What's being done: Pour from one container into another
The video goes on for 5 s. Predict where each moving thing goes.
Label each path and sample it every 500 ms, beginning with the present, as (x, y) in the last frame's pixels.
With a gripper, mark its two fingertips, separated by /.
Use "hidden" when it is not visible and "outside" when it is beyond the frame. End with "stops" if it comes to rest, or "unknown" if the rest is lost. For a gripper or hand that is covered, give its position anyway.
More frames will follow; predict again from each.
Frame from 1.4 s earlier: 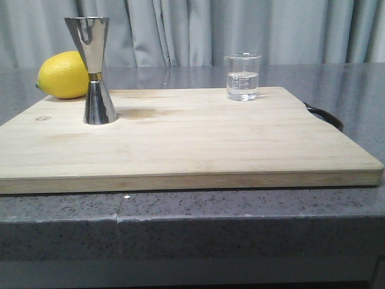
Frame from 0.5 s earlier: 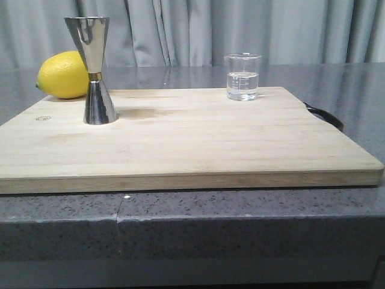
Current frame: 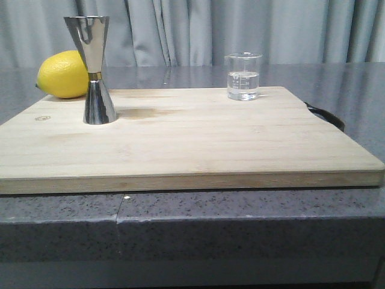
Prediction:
steel double-cone jigger: (94, 70) (94, 70) (94, 70) (94, 70) (94, 70) (94, 70) (94, 70) (94, 70) (94, 70) (93, 70) (92, 60)
robot's left gripper: outside outside outside outside outside outside outside (39, 73)/(44, 57) (88, 58)/(87, 59) (104, 56)/(107, 55) (104, 53)/(107, 52)

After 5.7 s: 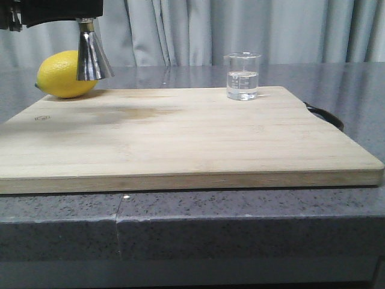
small clear glass beaker: (242, 76) (242, 76) (242, 76) (242, 76) (240, 76) (236, 54) (230, 0) hidden hidden hidden hidden
robot's right gripper: outside outside/(329, 0) (237, 52)/(278, 51) (227, 67)/(264, 64) (216, 78)/(249, 74) (223, 75)/(246, 72) outside outside outside outside outside

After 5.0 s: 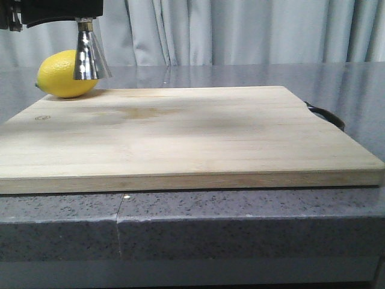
small clear glass beaker: hidden hidden hidden hidden hidden hidden hidden hidden hidden (273, 28) (283, 76)
robot's right gripper: outside outside outside outside outside outside outside outside outside (267, 26)/(296, 23) (264, 82)/(292, 78)

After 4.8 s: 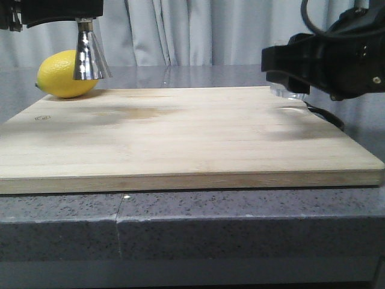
steel double-cone jigger: (85, 21) (85, 21) (85, 21) (85, 23) (88, 34) (90, 45) (109, 56) (128, 65) (128, 68) stops
small clear glass beaker: (289, 71) (274, 84) (273, 87) stops
robot's left gripper: (97, 8)/(99, 3) (97, 8)/(99, 3) (97, 8)/(99, 3) (97, 8)/(99, 3) (97, 8)/(99, 3) (101, 24)/(104, 22) (140, 54)/(143, 54) (142, 52)/(145, 53) (141, 54)/(146, 55) (103, 60)/(107, 67) outside
robot's right gripper: (273, 69)/(302, 67) (254, 87)/(281, 82) (270, 86)/(314, 80) (317, 81)/(367, 75) (316, 86)/(365, 78) (316, 87)/(364, 78) (315, 88)/(363, 78) (313, 89)/(361, 77) (313, 90)/(360, 77) (342, 71)/outside outside

